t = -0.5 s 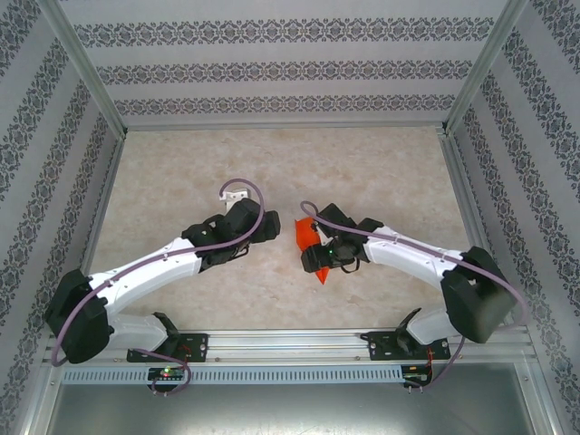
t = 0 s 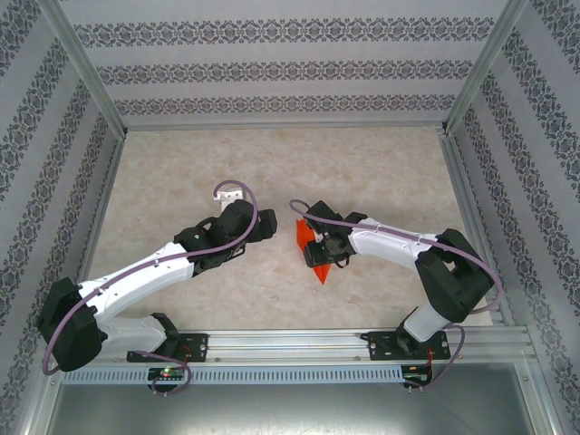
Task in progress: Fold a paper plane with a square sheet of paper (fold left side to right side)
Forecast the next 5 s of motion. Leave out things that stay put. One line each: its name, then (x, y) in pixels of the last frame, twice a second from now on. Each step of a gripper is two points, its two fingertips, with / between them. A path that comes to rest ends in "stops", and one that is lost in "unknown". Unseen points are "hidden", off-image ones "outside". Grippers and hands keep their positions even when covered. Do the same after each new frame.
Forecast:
orange paper plane: (314, 247) (317, 227) (321, 208) (324, 189) (327, 191) stops
robot's left gripper: (235, 221)/(268, 217) (235, 221)/(268, 217) (235, 221)/(268, 217) (234, 214)/(268, 214) (231, 216)/(265, 216) (231, 216)/(265, 216) (221, 210)/(256, 209) (191, 189)/(228, 186) (172, 204)/(206, 203) (172, 215)/(204, 217) (171, 210)/(202, 211)
robot's right gripper: (312, 260)/(326, 257) (317, 261)/(324, 259) (322, 250)/(323, 250) (324, 204)/(325, 204) (329, 208)/(332, 208) (326, 207)/(337, 207) (339, 200)/(361, 198) (375, 201)/(410, 203) (395, 215)/(427, 221) (381, 201)/(411, 204) (377, 199)/(407, 200)

